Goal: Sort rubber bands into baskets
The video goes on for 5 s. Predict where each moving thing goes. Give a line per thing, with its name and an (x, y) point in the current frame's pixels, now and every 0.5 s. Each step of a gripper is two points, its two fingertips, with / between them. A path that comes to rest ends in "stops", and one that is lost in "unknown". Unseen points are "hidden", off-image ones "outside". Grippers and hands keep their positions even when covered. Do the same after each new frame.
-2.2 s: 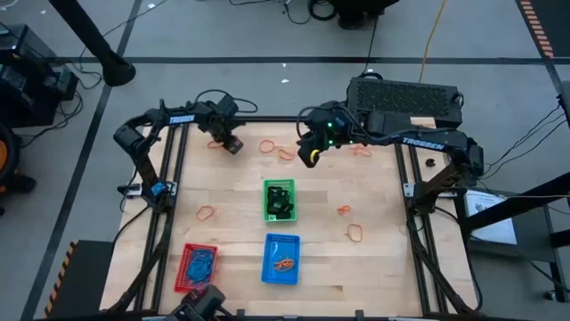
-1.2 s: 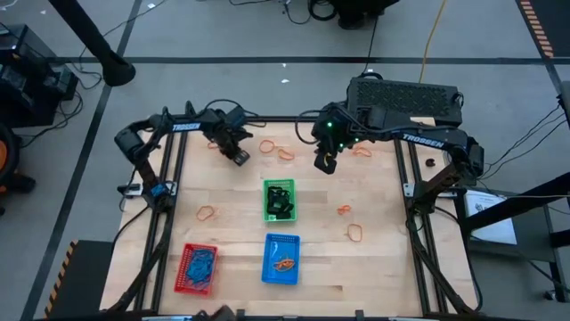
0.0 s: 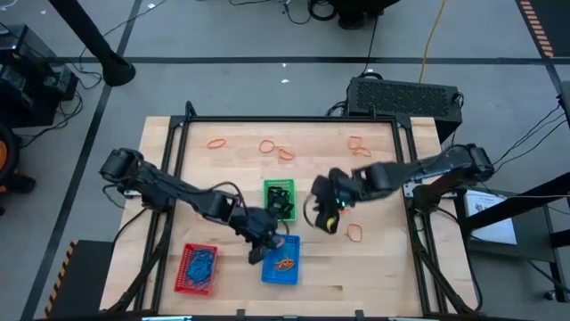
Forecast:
orange rubber band: (278, 241) (286, 253) (288, 260) (285, 262) (282, 263) (279, 263) (275, 263) stops
robot's left gripper: (276, 247)/(276, 247) (285, 264)/(285, 264) (283, 262)/(283, 266) (280, 259)/(281, 264) (275, 262)/(277, 268) (280, 257)/(282, 263) (291, 222)/(293, 228) (322, 196)/(323, 202) (344, 201)/(344, 210) (343, 204)/(342, 217) (340, 213)/(340, 215)
robot's right gripper: (314, 208)/(316, 202) (322, 234)/(325, 229) (326, 233)/(329, 228) (329, 230)/(331, 224) (331, 209)/(333, 203) (330, 197)/(332, 192) (336, 180)/(338, 175) (357, 184)/(359, 180) (362, 182)/(365, 179) (362, 182)/(365, 179) (365, 191)/(368, 188)

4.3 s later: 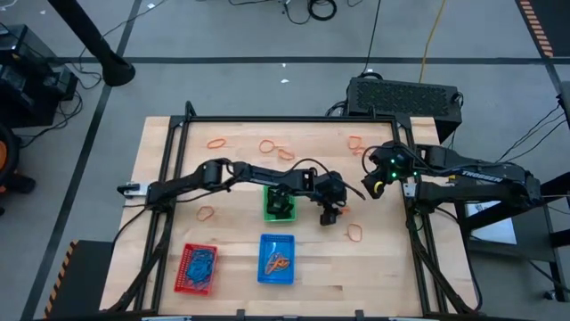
twisted orange rubber band: (344, 210) (337, 212) (330, 214) (326, 215) hidden hidden hidden (277, 257) stops
robot's left gripper: (342, 200)/(342, 213) (342, 211)/(342, 219) (334, 218)/(334, 218) (300, 222)/(300, 222) (278, 255)/(278, 255) (280, 263)/(280, 263) (283, 254)/(282, 258) (286, 246)/(284, 258) (294, 179)/(296, 189) (289, 148)/(290, 157) (283, 152)/(282, 160)
robot's right gripper: (362, 182)/(365, 179) (366, 189)/(369, 186) (365, 199)/(368, 196) (353, 206)/(355, 203) (336, 225)/(337, 222) (333, 243)/(334, 239) (328, 244)/(329, 239) (325, 239)/(327, 234) (318, 221)/(318, 216) (314, 179)/(316, 174) (309, 161)/(312, 158)

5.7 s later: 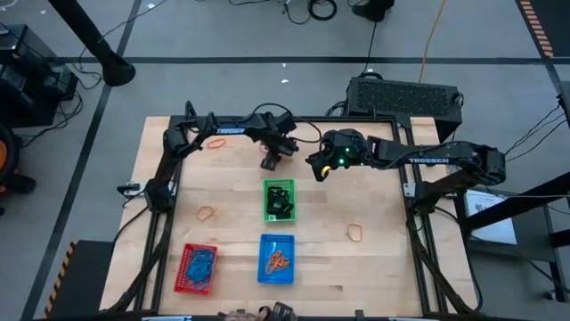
orange rubber band: (285, 153) (285, 153) (286, 154) (287, 154) (288, 154) (290, 154) (291, 154) (292, 158) (288, 191) (282, 242) hidden
robot's left gripper: (284, 151)/(281, 159) (284, 152)/(279, 160) (297, 147)/(293, 155) (296, 146)/(294, 154) (284, 147)/(282, 154) (287, 146)/(284, 154) (294, 147)/(291, 151) (293, 152)/(292, 152) (282, 174)/(282, 174) (279, 235)/(279, 235) (277, 261)/(277, 261)
robot's right gripper: (306, 160)/(309, 157) (305, 165)/(307, 162) (303, 158)/(305, 155) (305, 152)/(308, 149) (308, 160)/(310, 156) (309, 159)/(311, 155) (310, 160)/(312, 157) (312, 160)/(314, 156) (331, 164)/(332, 159) (335, 192)/(335, 187) (339, 212)/(340, 207)

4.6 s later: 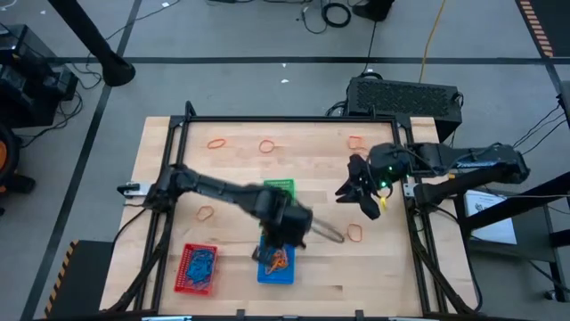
orange rubber band: (281, 252) hidden hidden (282, 264) stops
robot's left gripper: (279, 246)/(279, 246) (279, 263)/(279, 263) (282, 258)/(281, 262) (277, 254)/(277, 262) (270, 228)/(270, 236) (232, 197)/(233, 204) (215, 206)/(217, 212) (208, 203)/(210, 209) (210, 205)/(212, 209) (226, 203)/(226, 203) (270, 187)/(270, 187)
robot's right gripper: (336, 200)/(336, 194) (340, 218)/(341, 212) (341, 241)/(342, 234) (346, 237)/(345, 230) (335, 220)/(335, 213) (318, 199)/(320, 193) (311, 180)/(314, 176) (323, 163)/(326, 159) (344, 141)/(348, 138) (357, 135)/(362, 134) (357, 138)/(362, 138)

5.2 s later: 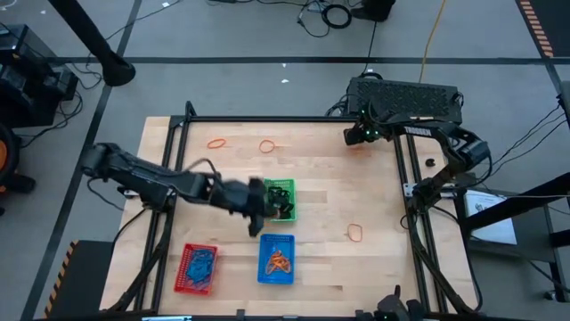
orange rubber band: (354, 143) hidden hidden hidden hidden (346, 147) (344, 162) (332, 173) (325, 177) (323, 179) (318, 183)
robot's left gripper: (279, 211)/(279, 211) (284, 249)/(284, 249) (279, 258)/(280, 260) (281, 247)/(283, 256) (293, 224)/(296, 233) (315, 203)/(316, 211) (319, 175)/(321, 178) (321, 174)/(324, 176) (325, 175)/(327, 178) (323, 177)/(325, 179) (324, 180)/(324, 180)
robot's right gripper: (357, 137)/(361, 136) (357, 137)/(362, 137) (357, 139)/(362, 138) (356, 144)/(360, 142) (357, 145)/(357, 145) (352, 140)/(352, 140) (347, 156)/(347, 156) (331, 167)/(331, 167) (325, 171)/(325, 171) (325, 171)/(325, 171) (324, 176)/(325, 175)

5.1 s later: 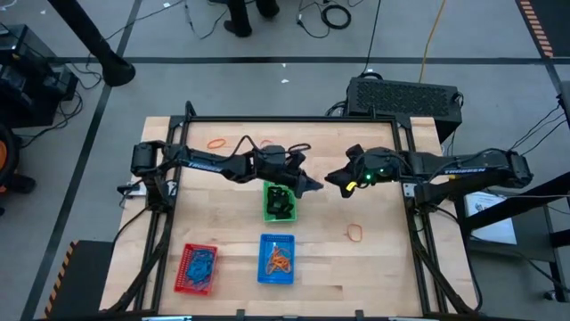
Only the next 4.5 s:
orange rubber band: (317, 185) (299, 222) (283, 265) stops
robot's left gripper: (323, 185)/(323, 185) (304, 245)/(304, 245) (280, 263)/(280, 263) (276, 252)/(277, 255) (277, 247)/(278, 256) (270, 212)/(270, 221) (259, 151)/(259, 161) (264, 150)/(265, 159) stops
robot's right gripper: (325, 178)/(327, 176) (336, 197)/(338, 191) (340, 212)/(342, 204) (337, 222)/(340, 214) (335, 224)/(338, 217) (333, 219)/(336, 212) (331, 215)/(336, 210) stops

